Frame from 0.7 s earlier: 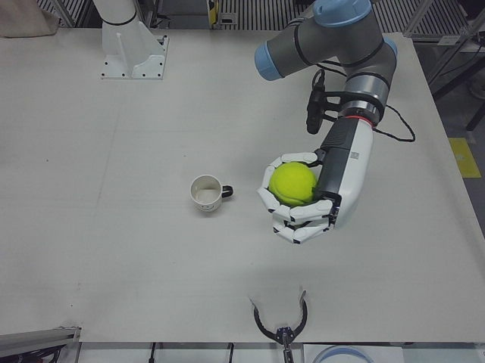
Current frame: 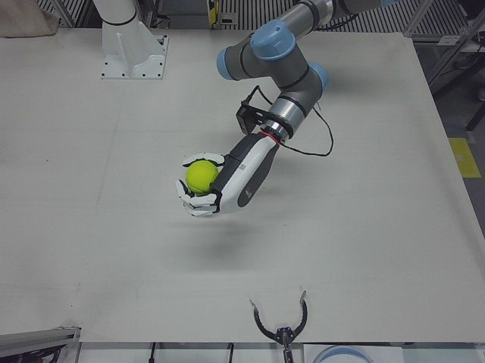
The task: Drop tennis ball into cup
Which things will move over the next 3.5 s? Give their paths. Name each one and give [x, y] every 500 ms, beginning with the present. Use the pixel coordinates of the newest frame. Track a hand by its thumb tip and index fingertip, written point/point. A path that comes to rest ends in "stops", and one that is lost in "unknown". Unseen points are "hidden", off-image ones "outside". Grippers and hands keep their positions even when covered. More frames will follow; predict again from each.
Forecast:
yellow tennis ball: [202, 177] [204, 170] [207, 163] [208, 157] [208, 157] [208, 165] [207, 176] [206, 187]
robot hand: [183, 164]/[177, 181] [188, 158]/[178, 177] [193, 152]/[178, 173] [198, 146]/[179, 172] [196, 135]/[185, 203] [191, 135]/[184, 218] [183, 140]/[177, 225] [175, 145]/[171, 232]

